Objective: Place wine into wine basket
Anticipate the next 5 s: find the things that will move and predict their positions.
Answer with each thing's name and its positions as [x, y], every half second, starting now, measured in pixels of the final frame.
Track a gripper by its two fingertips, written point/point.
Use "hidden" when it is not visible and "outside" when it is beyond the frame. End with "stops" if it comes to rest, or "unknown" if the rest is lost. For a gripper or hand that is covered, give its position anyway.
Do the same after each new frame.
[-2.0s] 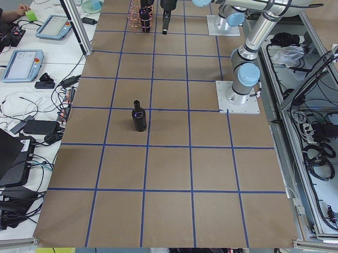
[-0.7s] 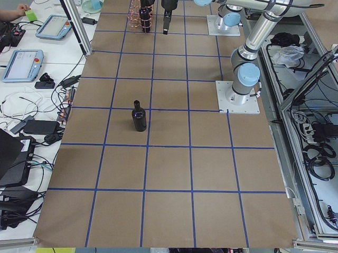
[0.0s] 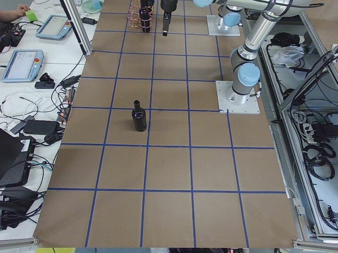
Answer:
dark wine bottle: [139, 117] [139, 117] [139, 117] [139, 117] [139, 117] [139, 117] [139, 117] [139, 117] [140, 109] [141, 89] [143, 69]
robot's left gripper: [162, 41]/[164, 30] [157, 66]/[160, 54] [146, 88]/[152, 75] [140, 104]/[145, 90] [133, 112]/[138, 98] [132, 113]/[137, 101] [133, 112]/[136, 103] [134, 110]/[136, 105] [134, 109]/[136, 104] [132, 85]/[133, 80] [138, 58]/[139, 54]

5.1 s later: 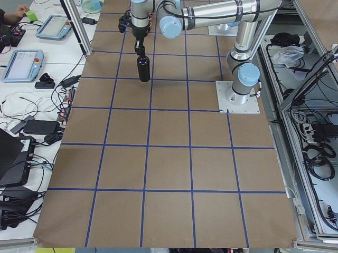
dark wine bottle: [143, 66] [157, 57] [168, 51] [174, 53] [175, 54] [177, 54] stops
robot's left gripper: [139, 55]/[140, 52] [155, 42]/[155, 38] [166, 40]/[167, 37] [170, 42]/[171, 39] [172, 43]/[173, 40] [173, 44]/[173, 41] [172, 45]/[173, 39] [168, 42]/[169, 33] [156, 47]/[158, 36] [151, 61]/[153, 49] [151, 66]/[152, 54]
robot's right gripper: outside outside outside outside outside outside outside outside [169, 5]/outside [176, 21]/[177, 13] [180, 39]/[181, 30]

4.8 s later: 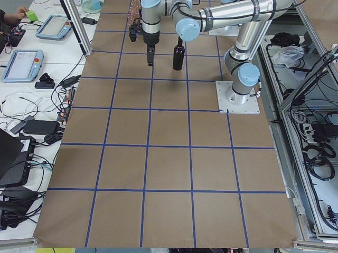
robot's right gripper: [179, 31]/[180, 23] [181, 43]/[182, 34] [182, 46]/[183, 38] [181, 44]/[182, 42] [181, 44]/[181, 43] [178, 46]/[179, 39] stops

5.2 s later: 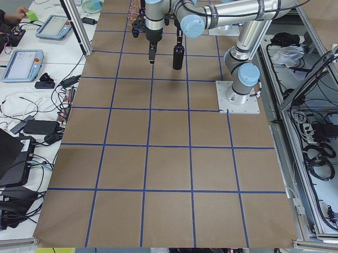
dark wine bottle: [178, 54] [176, 39] [173, 23] hidden hidden hidden hidden hidden hidden hidden hidden
robot's left gripper: [152, 63]/[154, 52] [153, 64]/[154, 52] [153, 62]/[154, 50] [154, 52]/[156, 40] [156, 43]/[158, 32] [157, 43]/[159, 32] [158, 44]/[160, 33] [160, 45]/[162, 34] stops
robot's right gripper: [179, 45]/[179, 41] [175, 37]/[175, 34] [171, 9]/[171, 6] outside outside outside outside outside outside outside outside

